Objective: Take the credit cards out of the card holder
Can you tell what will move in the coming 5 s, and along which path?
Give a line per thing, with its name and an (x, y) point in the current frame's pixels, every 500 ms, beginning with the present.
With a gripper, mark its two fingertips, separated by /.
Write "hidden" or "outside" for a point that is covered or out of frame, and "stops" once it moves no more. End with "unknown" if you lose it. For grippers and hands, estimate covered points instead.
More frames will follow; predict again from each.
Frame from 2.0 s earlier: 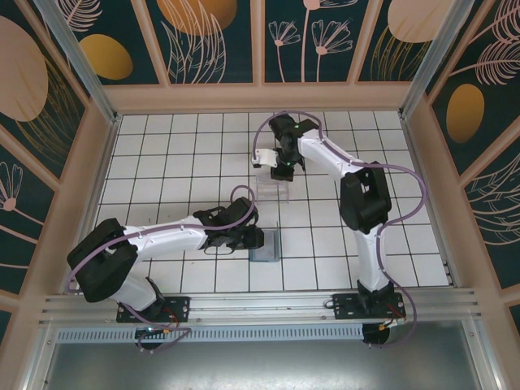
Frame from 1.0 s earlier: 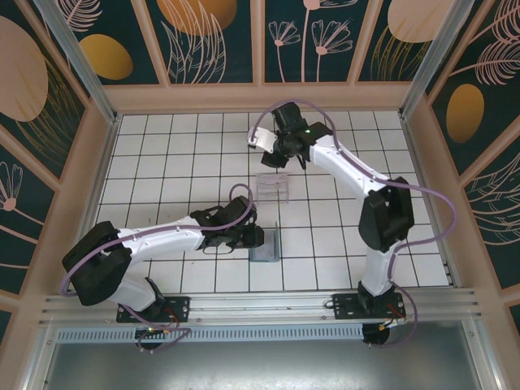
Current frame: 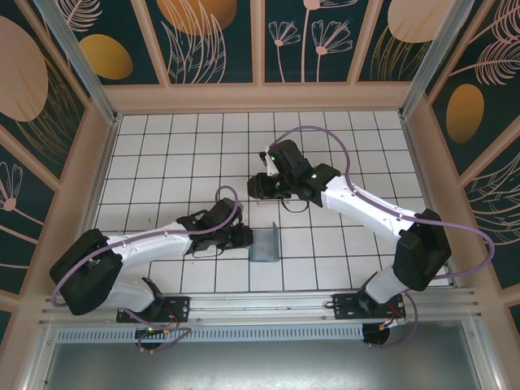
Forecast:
blue card holder: (265, 245) (265, 245) (266, 245) (273, 245) stops
robot's left gripper: (245, 239)/(251, 238) (235, 238)/(241, 237) (236, 236)/(243, 234) (253, 232)/(258, 232) (259, 240)/(262, 240) (260, 245)/(262, 245) (268, 243)/(271, 244) (271, 243)/(273, 243) (272, 243)/(274, 243) (269, 237)/(271, 238) (262, 236)/(264, 236)
robot's right gripper: (250, 190)/(257, 189) (235, 218)/(243, 217) (259, 240)/(267, 239) (284, 244)/(291, 244) (292, 251)/(297, 251) (291, 252)/(296, 252) (291, 254)/(297, 255) (285, 246)/(294, 248) (280, 248)/(288, 250) stops

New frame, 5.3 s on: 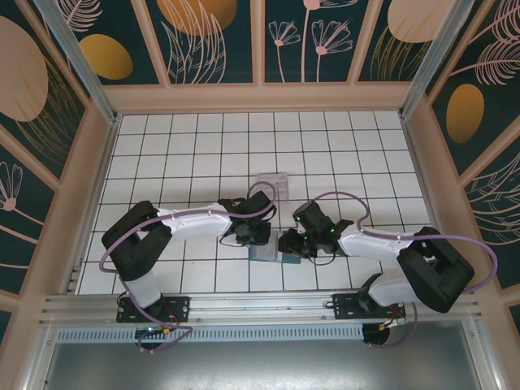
robot's left gripper: (262, 240)/(264, 240) (271, 243)/(272, 243) (271, 243)/(273, 243) (264, 237)/(266, 238) (265, 237)/(267, 238) (262, 237)/(264, 238) (261, 238)/(263, 238) (265, 239)/(268, 239) (276, 236)/(279, 236) (287, 238)/(289, 238) (288, 232)/(290, 232)
robot's right gripper: (280, 248)/(288, 251) (277, 247)/(287, 250) (279, 248)/(286, 250) (280, 249)/(285, 250) (280, 249)/(285, 250) (280, 249)/(285, 250) (280, 249)/(285, 250) (282, 245)/(292, 248) (294, 236)/(303, 240) (303, 233)/(313, 238) (300, 233)/(308, 237)

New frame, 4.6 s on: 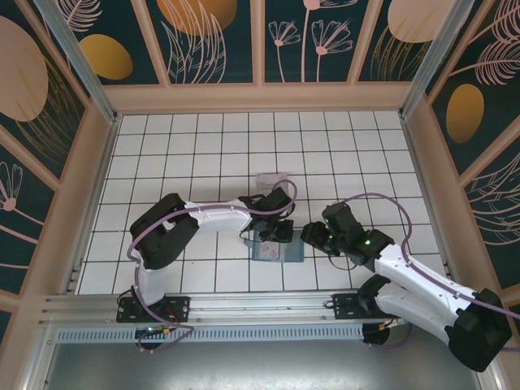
robot's left gripper: (287, 239)/(289, 239) (287, 230)/(289, 230) (272, 227)/(273, 227) (254, 235)/(257, 235) (258, 238)/(262, 238) (261, 241)/(266, 241) stops
robot's right gripper: (304, 234)/(314, 239) (297, 231)/(305, 236) (288, 236)/(295, 240) (274, 233)/(281, 236) (275, 236)/(282, 238) (278, 240)/(284, 242) stops

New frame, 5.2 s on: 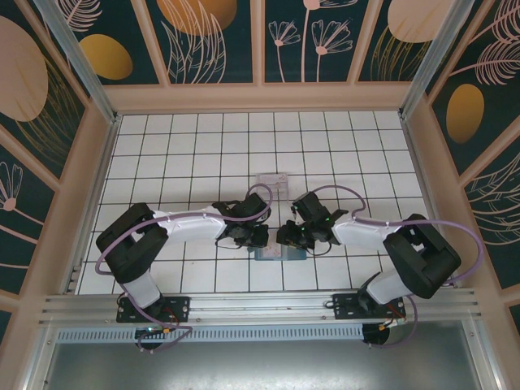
pale pink credit card: (272, 243) (273, 243) (275, 243) (277, 243) (277, 243) (277, 243) (278, 241) (285, 238) (288, 224) (284, 206) (282, 187)
robot's right gripper: (279, 241)/(286, 243) (280, 242)/(286, 243) (283, 241)/(287, 243) (284, 241)/(291, 243) (280, 240)/(287, 243) (279, 242)/(284, 244) (282, 241)/(283, 242) (291, 237)/(291, 237) (293, 226)/(294, 226) (289, 207)/(289, 207) (288, 185)/(288, 185)

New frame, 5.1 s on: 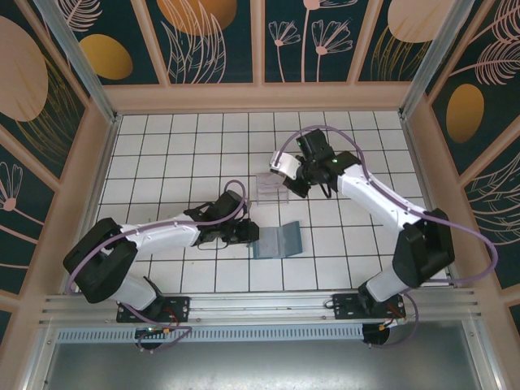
pale pink credit card: (282, 183) (272, 175) (272, 177) (272, 180) stops
robot's left gripper: (253, 236)/(258, 235) (252, 234)/(257, 233) (250, 235)/(255, 235) (249, 236)/(255, 235) (247, 235)/(252, 235) (237, 227)/(247, 226) (218, 213)/(234, 209) (204, 213)/(223, 207) (204, 214)/(223, 209) (209, 215)/(226, 210) (240, 221)/(245, 220)
robot's right gripper: (286, 181)/(286, 181) (278, 173)/(278, 173) (275, 176)/(275, 176) (274, 182)/(274, 178) (270, 164)/(272, 156) (268, 187)/(274, 184) (269, 227)/(277, 226) (259, 241)/(270, 239) (261, 244)/(271, 241) (264, 243)/(268, 242) (263, 241)/(265, 241)

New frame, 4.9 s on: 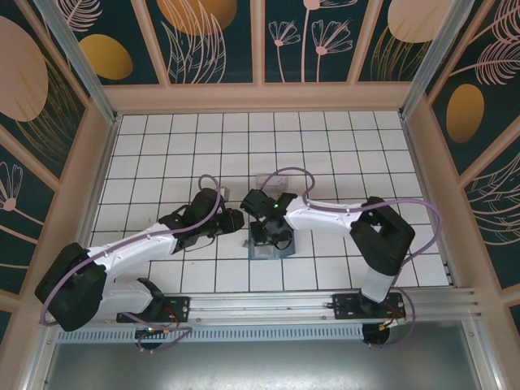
robot's left gripper: (237, 220)/(242, 219) (252, 234)/(255, 234) (264, 237)/(266, 237) (272, 238)/(274, 238) (285, 239)/(287, 239) (287, 240)/(289, 240) (285, 230)/(288, 231) (261, 232)/(263, 231) (255, 238)/(258, 237) (254, 244)/(257, 244) (255, 244)/(258, 244)
robot's right gripper: (262, 241)/(265, 241) (268, 242)/(270, 243) (275, 242)/(278, 243) (279, 239)/(284, 240) (294, 233)/(301, 236) (295, 230)/(303, 232) (293, 225)/(300, 228) (280, 224)/(288, 227) (266, 235)/(274, 237) (268, 241)/(275, 242) (272, 242)/(277, 243)

